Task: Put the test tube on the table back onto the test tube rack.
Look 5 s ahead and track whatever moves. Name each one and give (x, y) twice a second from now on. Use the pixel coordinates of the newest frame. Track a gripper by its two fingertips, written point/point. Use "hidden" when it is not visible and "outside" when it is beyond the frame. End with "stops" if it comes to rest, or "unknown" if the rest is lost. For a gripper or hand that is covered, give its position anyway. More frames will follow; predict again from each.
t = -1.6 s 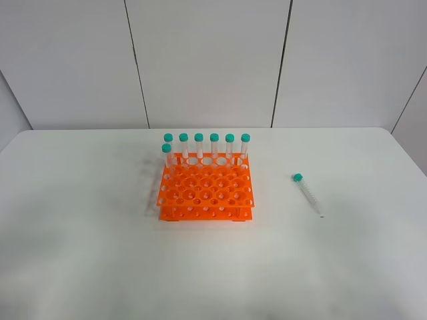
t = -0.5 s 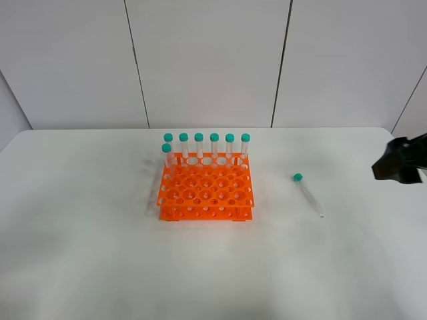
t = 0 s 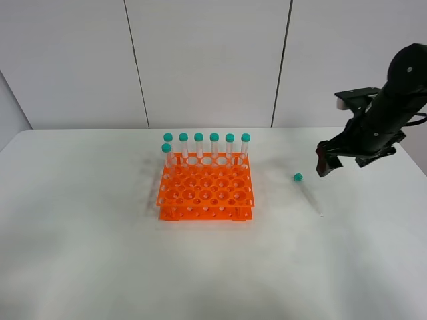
clear test tube with green cap: (309, 195) (309, 195) (309, 195) (309, 195) (309, 195) (309, 195) (309, 194) (308, 194) (320, 155) (302, 138) (256, 146)
right gripper: (321, 176)/(361, 166) (311, 187)/(349, 177) (301, 198)/(336, 188) (297, 203)/(331, 194) (296, 204)/(330, 196) (298, 204)/(328, 197) (302, 203)/(323, 198) (307, 202)/(318, 198) (319, 165)/(328, 161) (299, 151)/(309, 146) (255, 158)/(265, 153)

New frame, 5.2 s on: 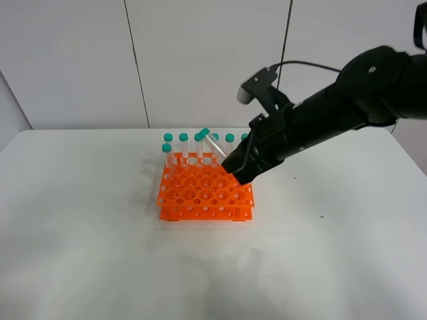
clear test tube with green cap: (225, 159) (214, 166) (212, 164) (210, 162) (209, 162) stops
left gripper: outside outside outside outside (157, 92)/(144, 112) (192, 121)/(176, 135) (199, 131)/(184, 142) (201, 136)/(189, 144) stops
right gripper: (228, 171)/(237, 166) (214, 178)/(223, 172) (213, 177)/(222, 171) (211, 176)/(221, 170) (209, 177)/(219, 170) (208, 178)/(218, 171) (208, 178)/(218, 171) (204, 179)/(219, 170) (197, 181)/(221, 167) (239, 149)/(269, 135) (310, 134)/(353, 123)

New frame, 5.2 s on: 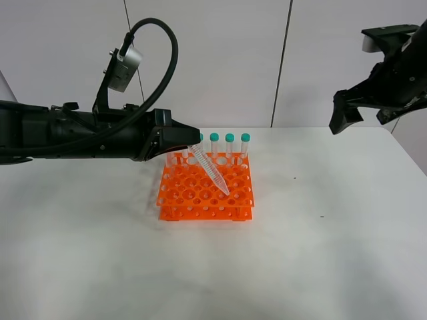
clear test tube with green cap: (206, 163) (206, 163) (206, 163) (206, 163) (206, 163) (206, 163) (206, 162) (196, 97) (149, 107) (138, 93) (174, 126)
left gripper: (199, 136)/(189, 143) (199, 136)/(189, 143) (199, 136)/(189, 143) (199, 136)/(189, 143) (199, 136)/(189, 143) (199, 136)/(189, 143) (199, 135)/(189, 141) (183, 62)/(173, 71) (152, 89)/(141, 91) (145, 77)/(134, 79) (179, 109)/(168, 111)
right gripper: (334, 133)/(382, 123) (356, 158)/(408, 148) (386, 197)/(426, 186) (424, 250)/(426, 240) outside outside outside outside outside outside outside

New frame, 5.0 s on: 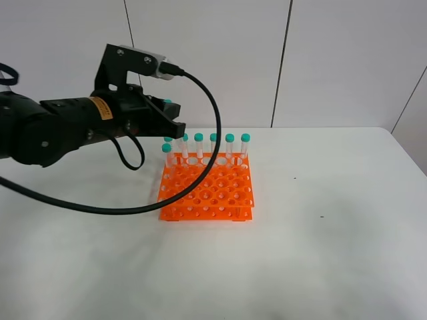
clear test tube with green cap: (174, 126) (191, 142) (181, 139) (182, 147) (183, 155) (184, 162) stops
left gripper: (179, 109)/(168, 111) (197, 125)/(186, 127) (186, 122)/(175, 123) (188, 131)/(177, 132) (189, 139)/(179, 140) (191, 146)/(180, 147) (192, 148)/(180, 148) (192, 149)/(181, 149) (192, 148)/(173, 147) (175, 138)/(156, 136) (157, 129)/(138, 126)

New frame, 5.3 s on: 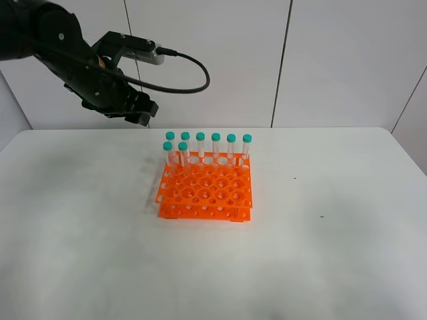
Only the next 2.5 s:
left gripper: (146, 123)/(127, 119) (94, 139)/(61, 136) (69, 154)/(34, 153) (19, 215)/(1, 214) outside outside

